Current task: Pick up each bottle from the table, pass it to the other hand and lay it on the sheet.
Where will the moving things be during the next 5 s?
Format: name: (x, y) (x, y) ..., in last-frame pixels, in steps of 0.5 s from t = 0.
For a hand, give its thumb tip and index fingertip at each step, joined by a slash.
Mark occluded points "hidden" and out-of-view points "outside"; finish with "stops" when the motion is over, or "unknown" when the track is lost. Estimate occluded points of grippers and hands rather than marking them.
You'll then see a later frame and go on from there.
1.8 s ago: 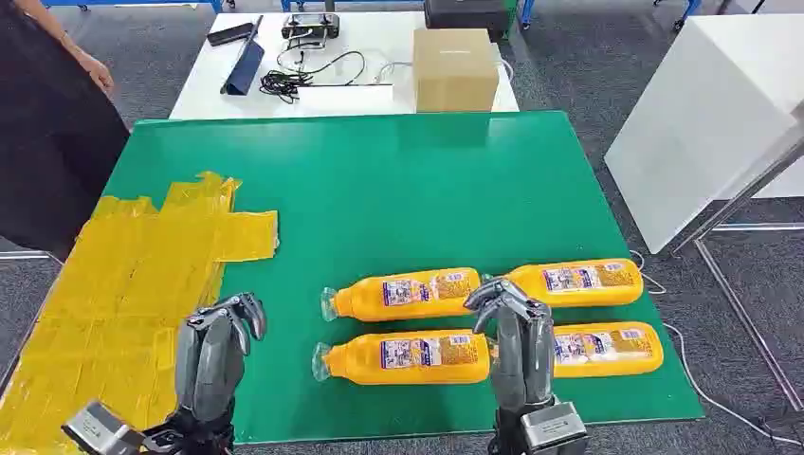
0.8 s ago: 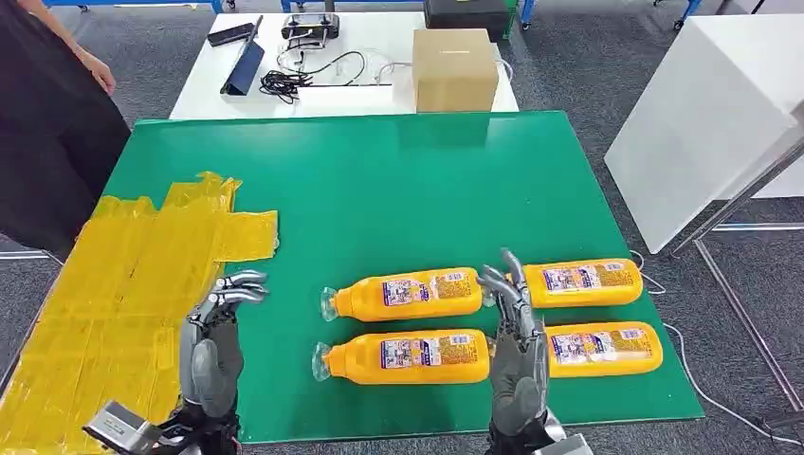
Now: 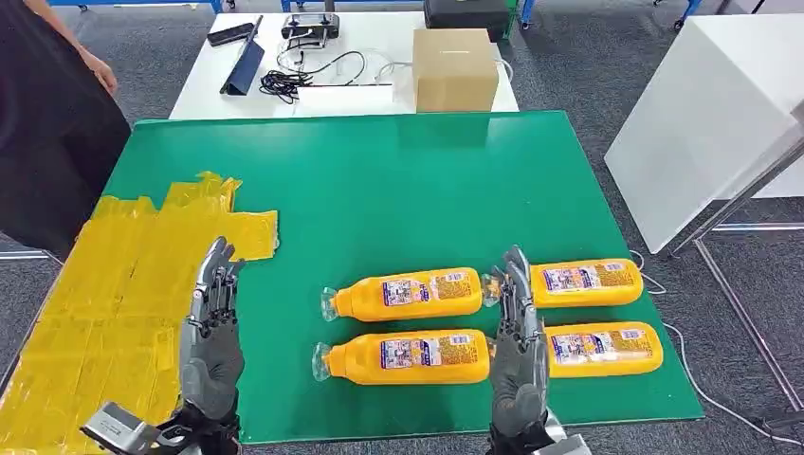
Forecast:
right robot hand: (495, 349)/(505, 259) (386, 390)/(410, 288) (377, 391)/(400, 292) (379, 390)/(398, 294) (379, 390)/(398, 294) (383, 395)/(400, 301) (388, 403)/(403, 310) (392, 408)/(405, 317) (397, 405)/(409, 316) (407, 394)/(417, 313) (407, 394)/(416, 314)
human hand on the right: (100, 83)/(112, 96) (104, 83)/(116, 96) (106, 85)/(118, 99) (111, 87)/(122, 101) (116, 92)/(127, 105) outside outside outside (113, 80)/(130, 93) (153, 57)/(166, 79) outside

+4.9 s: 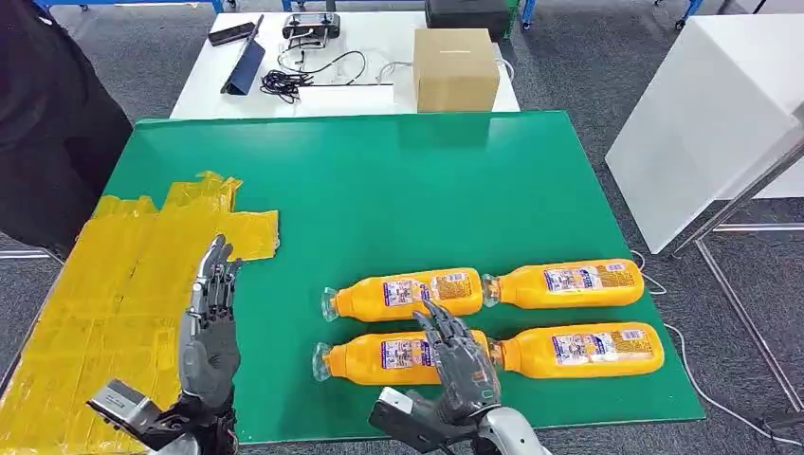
orange juice bottle: (407, 358) (407, 358) (407, 352) (406, 344) (405, 339) (401, 336) (400, 332) (396, 314) (388, 305) (380, 298) (337, 288)
orange juice bottle: (407, 295) (407, 295) (407, 292) (406, 289) stops
left robot hand: (234, 331)/(224, 246) (236, 331)/(229, 246) (239, 324)/(239, 240) (243, 316)/(250, 232) (245, 313)/(254, 230) (247, 311)/(257, 228) (246, 314)/(250, 234) (241, 327)/(234, 251) (258, 324)/(248, 262) (279, 317)/(270, 273) (262, 335)/(284, 274)
right robot hand: (407, 393)/(416, 313) (409, 399)/(419, 319) (413, 389)/(423, 315) (417, 376)/(427, 308) (419, 371)/(427, 309) (419, 367)/(422, 311) (415, 366)/(426, 314) (412, 365)/(432, 303) (404, 357)/(427, 293) (396, 349)/(420, 283) (366, 336)/(379, 269)
human hand on the right: outside (127, 28)/(141, 57) (133, 46)/(148, 72) (140, 68)/(157, 91) (132, 67)/(147, 88) outside (109, 90)/(123, 107) outside outside outside (103, 75)/(114, 92)
human hand on the left: outside (107, 21)/(128, 36) (108, 65)/(129, 80) (109, 119)/(129, 134) (107, 126)/(127, 138) outside (56, 186)/(71, 201) outside outside outside (84, 167)/(100, 181)

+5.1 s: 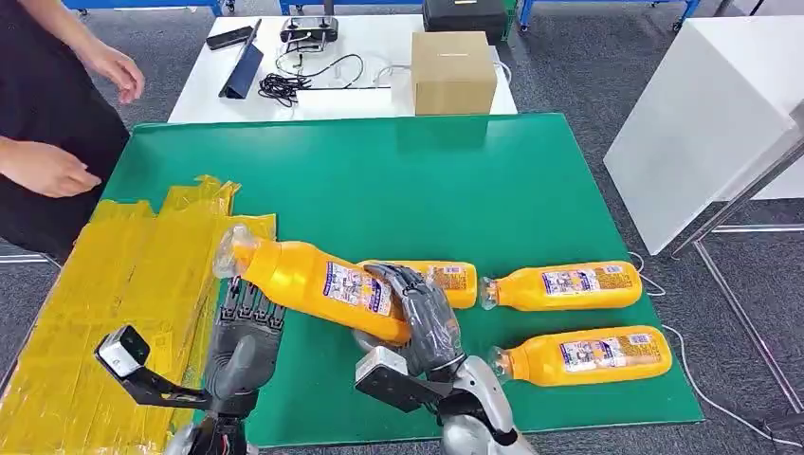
orange juice bottle: (322, 288) (293, 304) (272, 318) (261, 324) (261, 324) (262, 323) (262, 325) (257, 333) (240, 344) (229, 347) (229, 345)
left robot hand: (249, 339)/(284, 273) (234, 335)/(270, 261) (243, 330)/(270, 268) (229, 339)/(265, 275) (221, 355)/(264, 275) (238, 359)/(272, 276) (282, 367)/(280, 279) (286, 376)/(279, 281) (273, 375)/(274, 292) (265, 370)/(272, 302) (265, 363)/(274, 308)
right robot hand: (356, 334)/(366, 266) (338, 346)/(340, 277) (321, 360)/(324, 291) (313, 365)/(311, 296) (310, 364)/(304, 294) (308, 363)/(302, 292) (309, 364)/(304, 295) (301, 371)/(297, 300) (289, 379)/(282, 308) (281, 381)/(274, 311) (280, 379)/(274, 310)
human hand on the right: (117, 82)/(128, 102) outside (124, 93)/(138, 113) (97, 76)/(107, 91) (102, 83)/(113, 99) (108, 92)/(120, 110) (90, 74)/(100, 86) (113, 88)/(125, 107) outside (117, 88)/(129, 109) outside
human hand on the left: (84, 167)/(100, 181) outside (65, 181)/(77, 196) outside (26, 199)/(34, 212) (13, 209)/(20, 222) outside (55, 187)/(67, 200) outside (69, 180)/(83, 192) outside

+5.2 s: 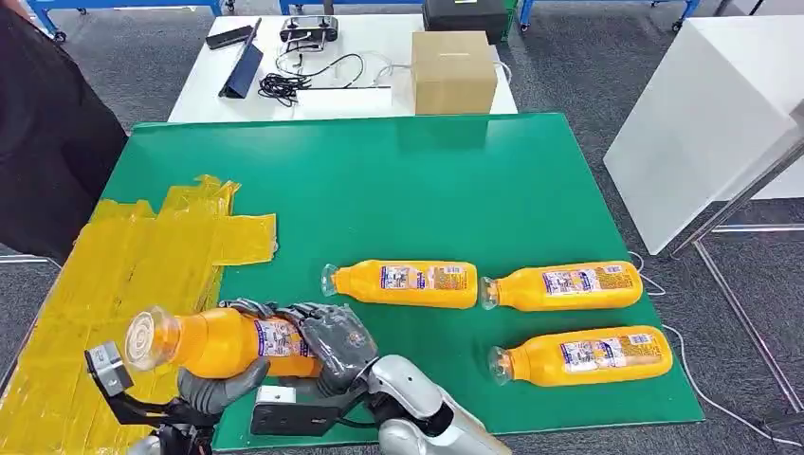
orange juice bottle: (230, 343) (197, 307) (165, 283) (165, 312) (158, 340) (158, 332) (166, 328) (175, 323) (158, 215) (89, 133) (147, 94)
left robot hand: (266, 361)/(275, 309) (239, 297)/(211, 271) (182, 317)/(176, 249) (192, 332)/(191, 277) (196, 351)/(189, 293) (197, 343)/(188, 272) (201, 339)/(200, 272) (205, 334)/(211, 273) (155, 287)/(190, 248) (160, 292)/(205, 235) (155, 277)/(202, 220)
right robot hand: (280, 378)/(275, 310) (320, 358)/(354, 265) (378, 348)/(403, 261) (400, 334)/(415, 258) (403, 325)/(417, 251) (398, 318)/(419, 247) (398, 316)/(425, 245) (398, 314)/(432, 244) (413, 331)/(436, 255) (412, 314)/(411, 241) (397, 299)/(402, 226)
human hand on the right: outside (116, 85)/(129, 106) (77, 64)/(87, 77) (138, 58)/(134, 87) (91, 16)/(83, 56) (131, 13)/(132, 54) outside outside (82, 67)/(95, 82) (88, 78)/(122, 72) (111, 38)/(141, 36)
human hand on the left: outside (55, 181)/(59, 195) outside (10, 161)/(15, 173) (50, 6)/(65, 28) outside outside (141, 299)/(146, 339) (121, 205)/(138, 233) (78, 153)/(89, 172) (53, 206)/(53, 221)

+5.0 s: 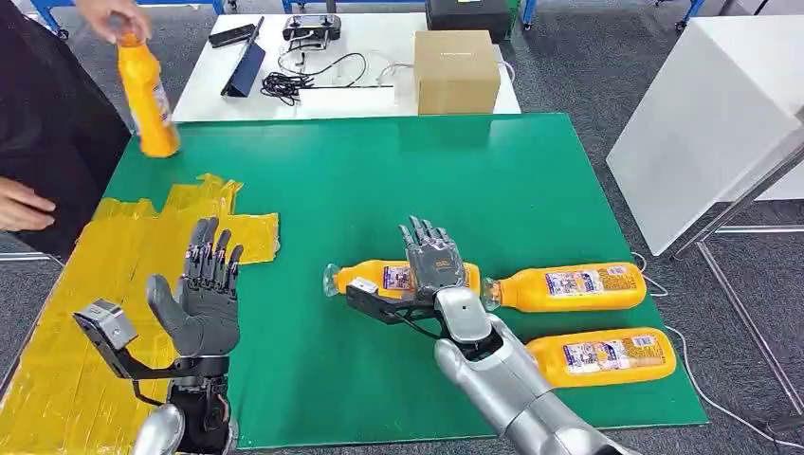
orange juice bottle: (147, 94) (209, 90) (234, 89) stops
orange juice bottle: (403, 284) (403, 284) (405, 284) (408, 283) (415, 286) (420, 286) (407, 276) (383, 274) (354, 278) (329, 273) (296, 295)
orange juice bottle: (567, 287) (567, 287) (567, 287) (567, 287) (572, 290) (581, 293) stops
left robot hand: (155, 277)/(202, 220) (158, 269)/(206, 215) (160, 263)/(207, 210) (160, 258)/(207, 207) (162, 256)/(209, 206) (170, 261)/(216, 213) (189, 278)/(224, 231) (223, 301)/(229, 246) (250, 312)/(235, 249) (229, 321)/(227, 248) (215, 321)/(209, 251)
right robot hand: (397, 299)/(402, 226) (395, 297)/(398, 234) (397, 299)/(398, 243) (400, 302)/(401, 251) (408, 307)/(410, 260) (412, 310)/(417, 261) (400, 307)/(407, 249) (381, 309)/(384, 244) (356, 314)/(355, 247) (334, 309)/(334, 241) (304, 331)/(299, 263)
human hand on the right: (111, 38)/(141, 36) (172, 41)/(203, 33) outside outside outside (102, 90)/(113, 104) (103, 91)/(114, 106) (100, 88)/(112, 102) outside (85, 30)/(99, 40) (92, 43)/(106, 49)
human hand on the left: (53, 206)/(53, 221) outside outside outside (52, 208)/(61, 224) (69, 192)/(80, 209) outside (38, 187)/(43, 202) outside outside outside

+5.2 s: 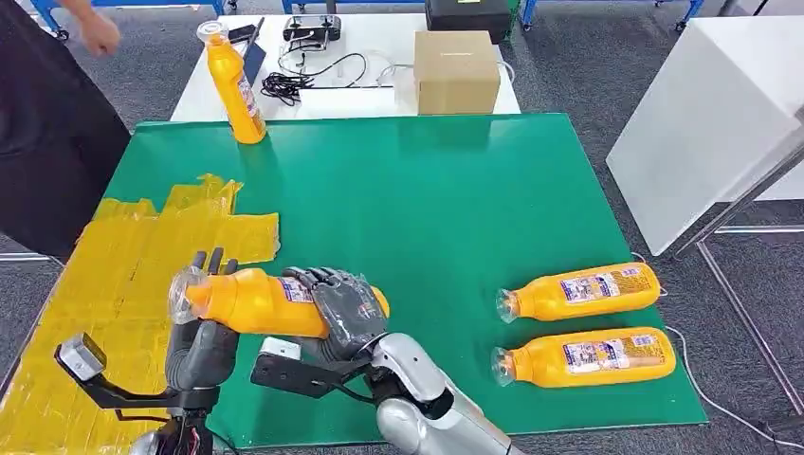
orange juice bottle: (283, 304) (284, 295) (280, 294) (275, 292) (271, 295) (267, 303) (263, 312) (264, 298) (261, 296) (253, 300) (253, 300)
left robot hand: (210, 322)/(201, 253) (235, 321)/(220, 249) (233, 322)/(218, 249) (232, 324)/(217, 249) (229, 328)/(213, 251) (224, 335)/(207, 256) (219, 342)/(200, 261) (222, 319)/(199, 241) (220, 308)/(200, 246) (215, 304)/(200, 262) (214, 304)/(200, 263)
right robot hand: (291, 339)/(285, 271) (294, 331)/(288, 264) (289, 329)/(280, 263) (283, 328)/(272, 263) (280, 330)/(267, 265) (281, 338)/(265, 272) (281, 346)/(263, 279) (281, 332)/(268, 266) (277, 332)/(264, 264) (272, 336)/(258, 267) (271, 337)/(258, 268)
human hand on the right: (94, 48)/(109, 53) (79, 69)/(89, 83) (84, 67)/(96, 78) (89, 64)/(103, 73) (92, 66)/(106, 75) (92, 75)/(105, 85) (92, 83)/(103, 96) (78, 92)/(89, 104) outside (69, 101)/(81, 113) (68, 101)/(79, 113)
human hand on the left: outside outside outside outside (36, 179)/(34, 192) (34, 193)/(35, 207) (31, 206)/(36, 221) (27, 252)/(31, 267) (31, 261)/(36, 276) stops

